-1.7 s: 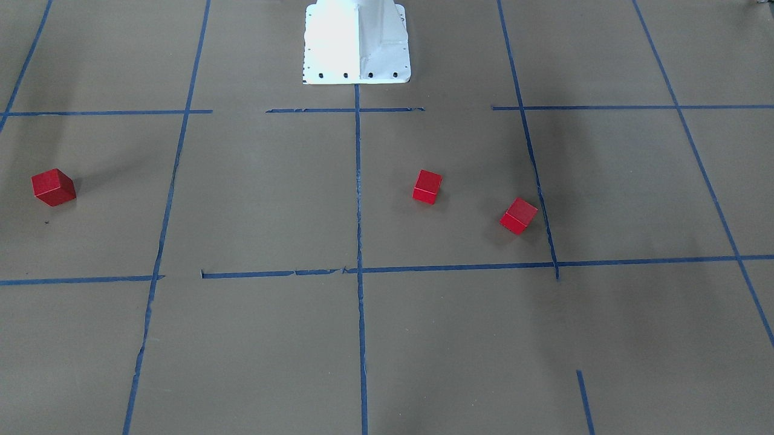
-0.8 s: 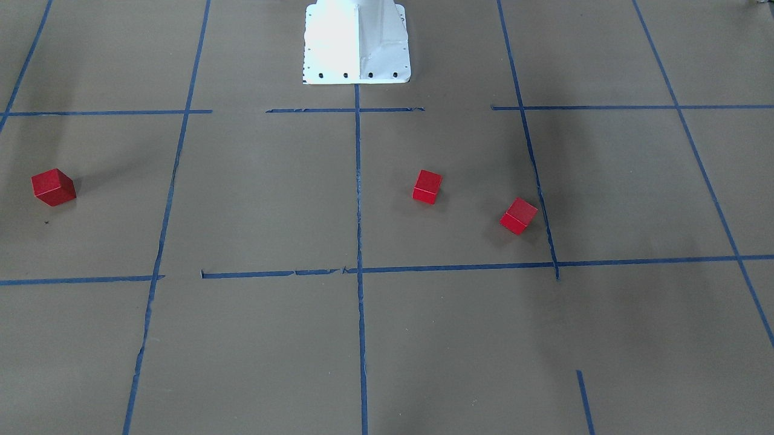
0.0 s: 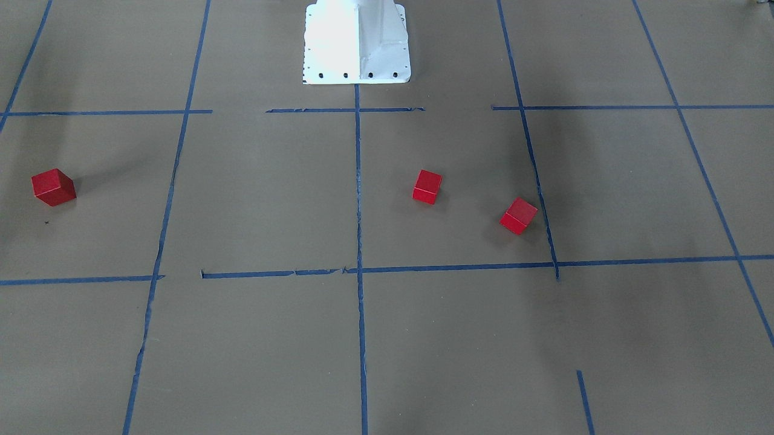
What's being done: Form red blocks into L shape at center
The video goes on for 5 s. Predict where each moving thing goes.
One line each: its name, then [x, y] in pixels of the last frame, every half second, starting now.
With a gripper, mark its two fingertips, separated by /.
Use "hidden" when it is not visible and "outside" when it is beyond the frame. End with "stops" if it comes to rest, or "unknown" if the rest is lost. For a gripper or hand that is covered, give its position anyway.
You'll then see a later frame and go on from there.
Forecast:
red cube block: [53, 187] [53, 187] [53, 187] [53, 187] [53, 187] [58, 185] [72, 180] [86, 174] [225, 157] [300, 154] [342, 159]
robot's right gripper: outside outside [13, 148]/outside [42, 163]/outside [65, 172]/[19, 186] [79, 181]/[35, 195] [75, 185]/[46, 194] [101, 172]/[75, 181] [246, 149]/[221, 154] [339, 167]/[314, 168] [374, 168]/[350, 169]

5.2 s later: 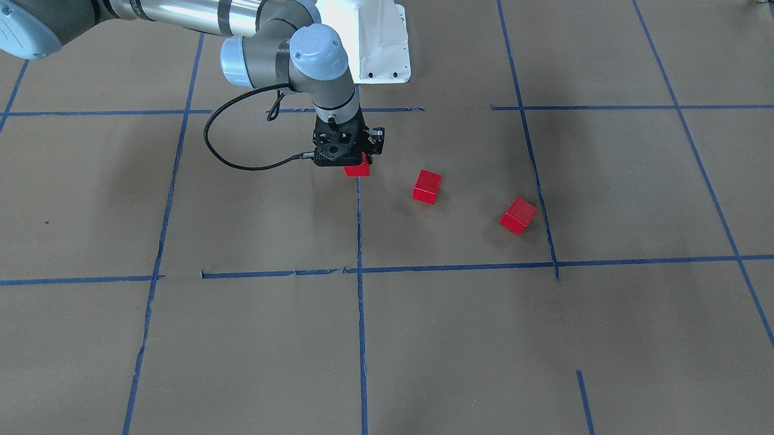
robot's left gripper: outside outside outside outside outside/[744, 142] [683, 170]/[642, 148] [564, 167]/[525, 143] [480, 165]/[441, 148] [459, 176]/[420, 162] [453, 187]/[414, 174] [449, 194]/[412, 182]
robot's right gripper: [376, 166]/[352, 167] [375, 165]/[352, 165] [375, 165]/[350, 165] [383, 159]/[343, 160] [356, 142]/[313, 146] [310, 130]/[267, 136] [286, 133]/[243, 138] [267, 141]/[225, 143] [251, 148]/[209, 147] [249, 148]/[206, 148] [244, 150]/[201, 148]

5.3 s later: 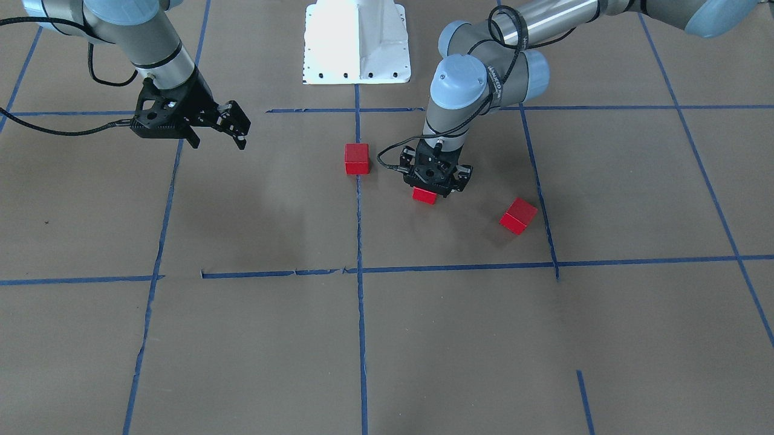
red cube block: [427, 186] [412, 183] [397, 181] [384, 178] [377, 177] [369, 176] [363, 176] stops
robot's left gripper: [444, 198]/[414, 188] [433, 200]/[410, 193] [413, 194]/[389, 192] [395, 189]/[371, 189] [387, 186]/[363, 185] [380, 186]/[356, 185] [374, 187]/[351, 187] stops

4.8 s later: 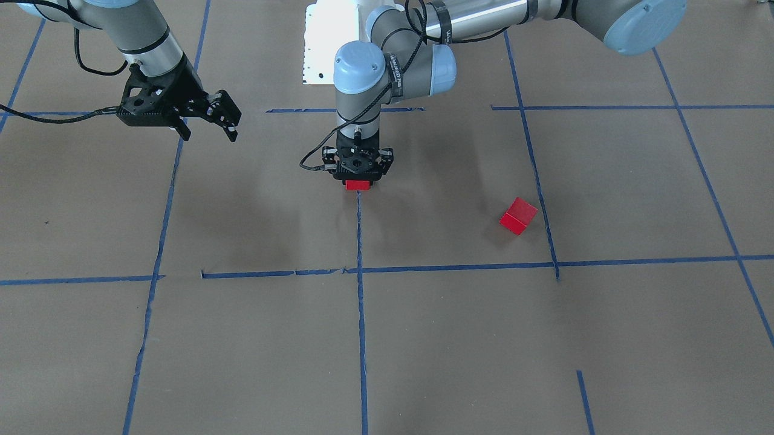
robot's left gripper: [370, 185]/[346, 185] [372, 184]/[345, 184] [374, 183]/[338, 181] [401, 192]/[362, 187] [486, 207]/[445, 194] [551, 222]/[511, 205] [555, 226]/[514, 208] [541, 224]/[502, 205] [538, 226]/[500, 207] [532, 224]/[498, 207] [522, 221]/[500, 210]

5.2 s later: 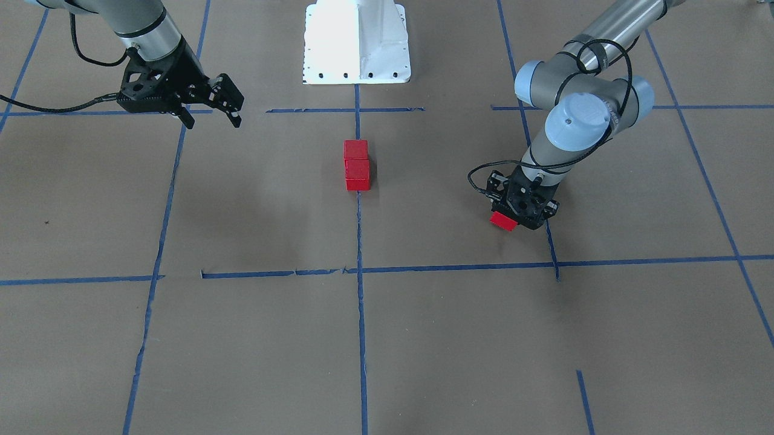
red cube block: [508, 214] [476, 202] [444, 190] [415, 167] [409, 164] [404, 162] [399, 162] [393, 166] [388, 170] [383, 173] [381, 175]
robot's left gripper: [518, 221]/[496, 210] [489, 215]/[465, 210] [445, 185]/[423, 191] [412, 157]/[398, 171] [402, 154]/[394, 171] [401, 158]/[400, 176] [398, 159]/[399, 178] [389, 164]/[391, 183] [386, 168]/[388, 186] [380, 171]/[382, 190] [379, 172]/[382, 191]

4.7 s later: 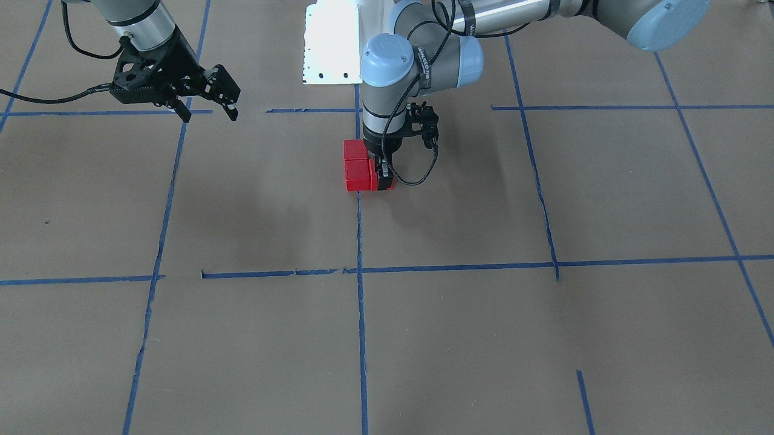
robot's left gripper: [379, 172]/[382, 191] [379, 173]/[382, 192] [378, 166]/[382, 192] [375, 156]/[377, 189] [378, 148]/[377, 184] [402, 133]/[395, 170] [468, 127]/[447, 158] [544, 128]/[511, 148] [645, 133]/[605, 141] [759, 139]/[712, 141] outside
robot's right gripper: [235, 119]/[192, 121] [235, 119]/[192, 121] [235, 119]/[192, 121] [237, 117]/[194, 119] [233, 117]/[190, 119] [211, 125]/[168, 124] [151, 146]/[110, 139] [90, 162]/[49, 155] [32, 162]/outside outside outside

